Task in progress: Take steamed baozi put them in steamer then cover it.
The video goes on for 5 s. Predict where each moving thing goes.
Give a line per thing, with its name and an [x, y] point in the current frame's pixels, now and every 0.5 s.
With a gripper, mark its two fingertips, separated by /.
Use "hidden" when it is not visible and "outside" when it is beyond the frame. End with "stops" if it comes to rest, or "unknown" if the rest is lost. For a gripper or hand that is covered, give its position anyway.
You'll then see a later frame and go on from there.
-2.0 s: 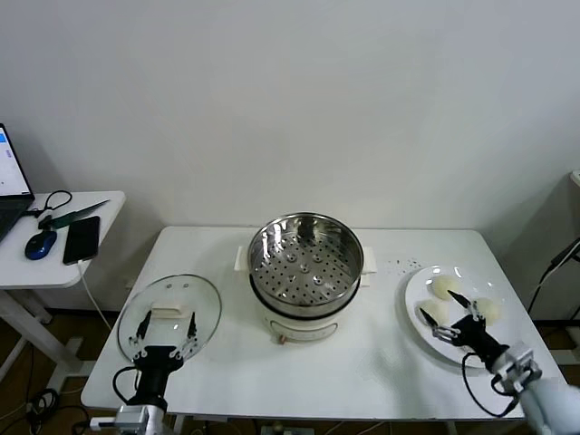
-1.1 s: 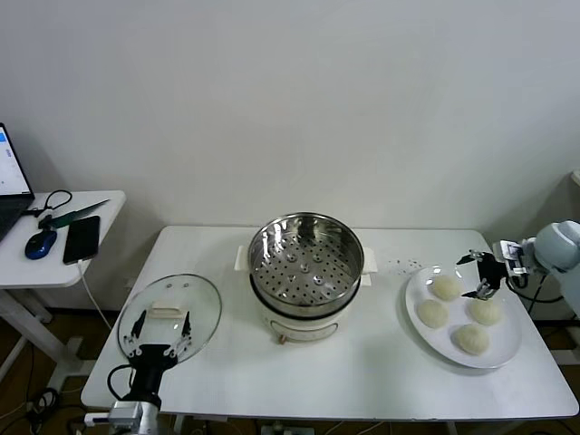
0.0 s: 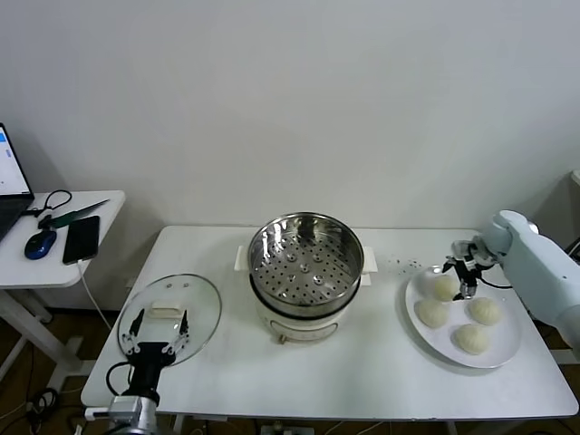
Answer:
white baozi: [445, 287] [445, 287] [444, 278] [410, 227] [347, 206] [308, 226] [306, 243] stops
robot's left gripper: [143, 310]/[185, 310] [143, 312]/[185, 312] [142, 314]/[183, 315] [142, 316]/[184, 317] [140, 318]/[182, 318] [139, 320]/[181, 321] [139, 322]/[181, 322] stops
robot's right gripper: [446, 277]/[456, 305] [445, 280]/[454, 304] [440, 261]/[450, 284] [387, 205]/[404, 226] [319, 204]/[345, 215] [292, 233]/[319, 235] [293, 246]/[320, 247] [294, 238]/[326, 239] [336, 213]/[367, 229] [416, 242]/[431, 274] [439, 289]/[448, 321]

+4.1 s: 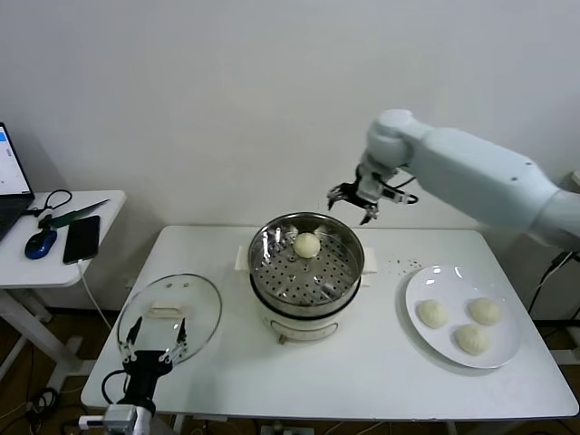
white baozi: [432, 314] [432, 314] [432, 314] [432, 313] [431, 309] [432, 296] [392, 279] [342, 261] [292, 243] [288, 256] [284, 268]
robot's left gripper: [141, 317]/[183, 319] [144, 318]/[186, 319] [143, 321]/[185, 323] [143, 323]/[185, 325] [143, 325]/[186, 327] stops
robot's right gripper: [353, 213]/[381, 234] [425, 254]/[439, 286] [439, 294]/[448, 326] [433, 304]/[441, 334] [431, 305]/[437, 331] [431, 287]/[436, 312] [394, 217]/[397, 241] [323, 209]/[327, 233] [287, 244]/[293, 268] [282, 257]/[288, 283] [287, 251]/[294, 281]

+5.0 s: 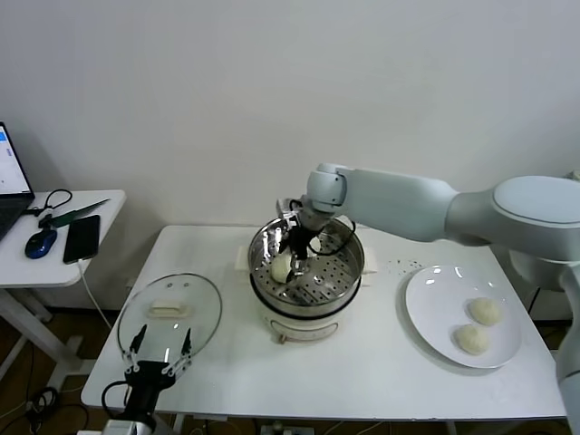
white baozi: [472, 338] [472, 338] [472, 338] [472, 338] [472, 338] [469, 333] [456, 315] [405, 297] [354, 279] [313, 268] [311, 284]
robot's left gripper: [146, 325]/[189, 329] [146, 325]/[189, 329] [146, 324]/[189, 327] [145, 328]/[188, 331] [144, 331]/[188, 334] [146, 330]/[189, 333] [147, 330]/[190, 333] [146, 333]/[189, 336] [140, 331]/[184, 333] [136, 333]/[179, 335] [136, 336]/[179, 337]
robot's right gripper: [287, 251]/[294, 281] [350, 230]/[360, 261] [435, 278]/[447, 310] [469, 321]/[484, 355] [469, 326]/[483, 360] [467, 329]/[480, 356] [448, 290]/[467, 314] [386, 216]/[413, 230] [315, 239]/[345, 242] [298, 280]/[328, 278] [298, 293]/[330, 291]

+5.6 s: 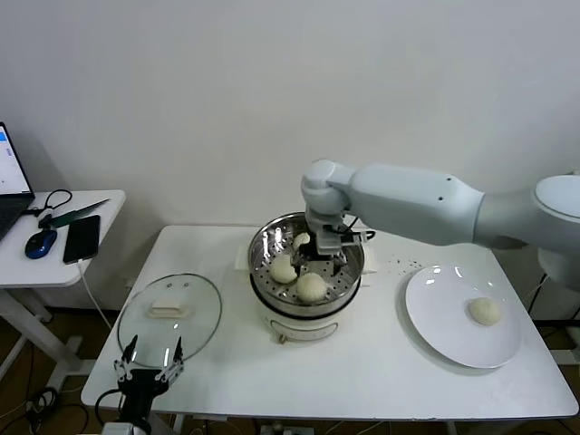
white baozi: [485, 311] [485, 311] [485, 311] [485, 311] [485, 311] [485, 310] [481, 302] [450, 261] [386, 217] [349, 233] [330, 254]
robot's left gripper: [137, 336]/[180, 337] [139, 332]/[182, 333] [142, 329]/[185, 331] [140, 333]/[183, 334] [141, 335]/[184, 336] [143, 335]/[185, 336] [141, 337]/[184, 338] [152, 333]/[194, 335] [173, 326]/[215, 333] [178, 320]/[219, 328] [178, 321]/[218, 328]
robot's right gripper: [302, 272]/[338, 273] [347, 227]/[377, 246] [434, 248]/[451, 279] [474, 285]/[488, 317] [486, 297]/[499, 329] [482, 300]/[493, 330] [483, 298]/[491, 322] [441, 245]/[447, 269] [378, 205]/[383, 230] [338, 226]/[343, 250] [329, 249]/[334, 273]

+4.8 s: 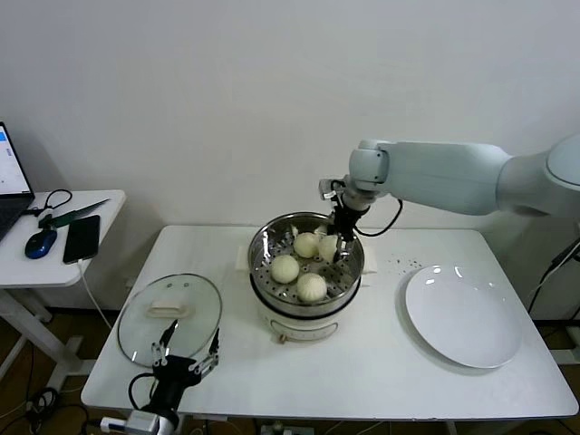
white baozi: [332, 248] [328, 263] stops
robot's left gripper: [177, 321]/[218, 328] [176, 323]/[217, 330] [174, 323]/[215, 330] [167, 321]/[209, 327] [156, 315]/[199, 321] [143, 306]/[188, 315] [146, 294]/[176, 317] [165, 297]/[174, 321] [166, 291]/[170, 314] [161, 278]/[165, 300] [166, 282]/[169, 295]
robot's right gripper: [331, 242]/[337, 266] [328, 253]/[334, 280] [329, 245]/[335, 274] [339, 212]/[342, 243] [356, 199]/[346, 230] [392, 199]/[370, 222] [429, 229]/[401, 245] [450, 266]/[419, 278] [452, 286]/[421, 296] [450, 291]/[420, 301] [446, 295]/[417, 305]

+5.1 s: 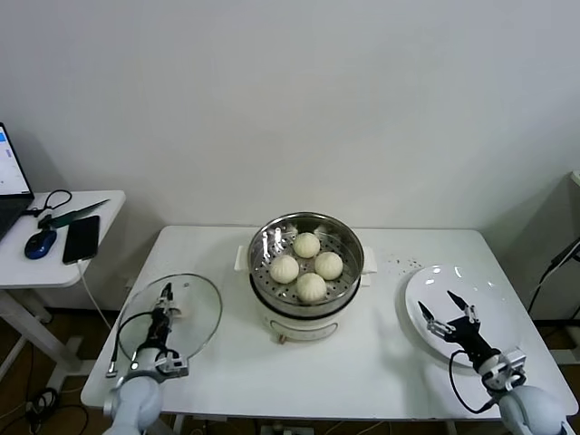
glass lid with white handle: [169, 320] [165, 319] [146, 304] [152, 277] [216, 259] [279, 251] [305, 253] [305, 256] stops
robot's left gripper: [168, 283]/[170, 293] [167, 285]/[168, 287] [148, 269]/[149, 271] [149, 237]/[150, 240] [213, 219]/[214, 221] [285, 212]/[285, 215] [310, 214]/[310, 217] [311, 219]/[311, 221] [309, 221]/[309, 223] [308, 223]/[308, 225] [310, 218]/[310, 235]
robot's right gripper: [446, 295]/[416, 306] [445, 295]/[416, 306] [447, 293]/[418, 305] [451, 288]/[421, 300] [454, 285]/[424, 296] [460, 287]/[430, 298] stops

